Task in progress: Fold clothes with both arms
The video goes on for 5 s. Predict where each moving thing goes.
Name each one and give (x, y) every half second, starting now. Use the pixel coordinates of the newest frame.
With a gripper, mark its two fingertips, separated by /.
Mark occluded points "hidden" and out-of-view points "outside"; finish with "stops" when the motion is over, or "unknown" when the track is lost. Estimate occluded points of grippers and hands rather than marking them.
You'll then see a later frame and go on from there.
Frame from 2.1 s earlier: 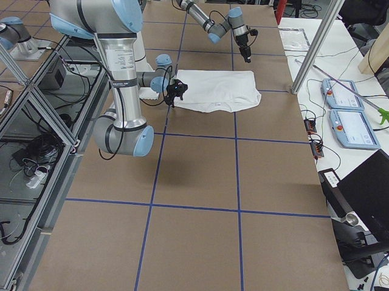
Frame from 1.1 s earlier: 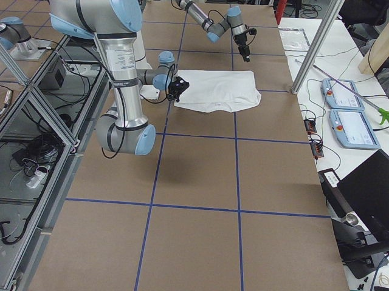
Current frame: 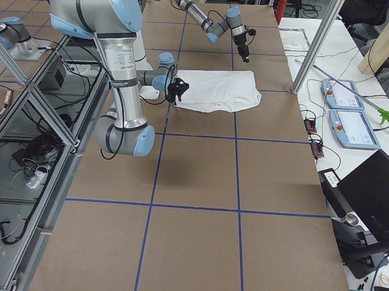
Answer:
robot's left gripper: (245, 62)/(247, 63) (245, 62)/(247, 63) (245, 62)/(247, 63) (245, 62)/(247, 63) (235, 60)/(238, 60) (204, 60)/(207, 59) (182, 69)/(185, 69) (179, 71)/(179, 72) (178, 71)/(178, 71) (175, 59)/(175, 59) (198, 53)/(198, 53)
robot's right gripper: (179, 102)/(176, 104) (179, 101)/(173, 107) (179, 102)/(173, 107) (177, 104)/(175, 105) (176, 100)/(175, 100) (175, 97)/(174, 98) (175, 96)/(174, 97) (175, 95)/(174, 96) (175, 94)/(174, 95) (173, 85)/(173, 86) (197, 82)/(196, 83)

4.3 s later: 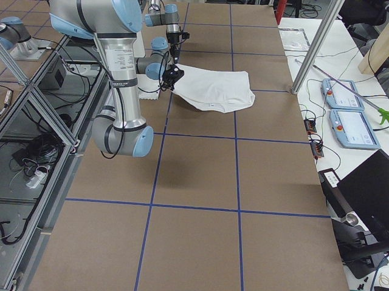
white garment: (213, 89) (217, 89) (221, 89) stops
robot's left gripper: (176, 65)/(176, 65) (187, 52)/(187, 52) (220, 60)/(220, 60) (241, 62)/(241, 62) (245, 58)/(247, 59) (246, 44)/(245, 47) (249, 21)/(248, 24) (247, 2)/(245, 5) outside/(236, 1) outside/(232, 1) outside/(233, 2)
robot's right gripper: (173, 89)/(172, 90) (185, 81)/(184, 81) (220, 86)/(220, 87) (248, 92)/(246, 95) (264, 97)/(259, 107) (266, 129)/(265, 142) (264, 166)/(268, 183) (255, 179)/(259, 200) (236, 172)/(240, 192) (232, 164)/(237, 181) (229, 167)/(234, 185)

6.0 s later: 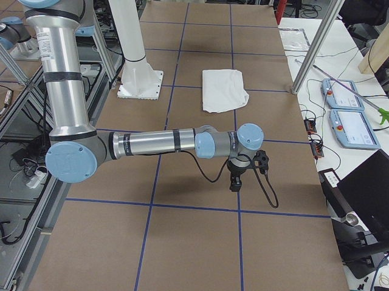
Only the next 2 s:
robot's left gripper: outside/(232, 2) outside stops

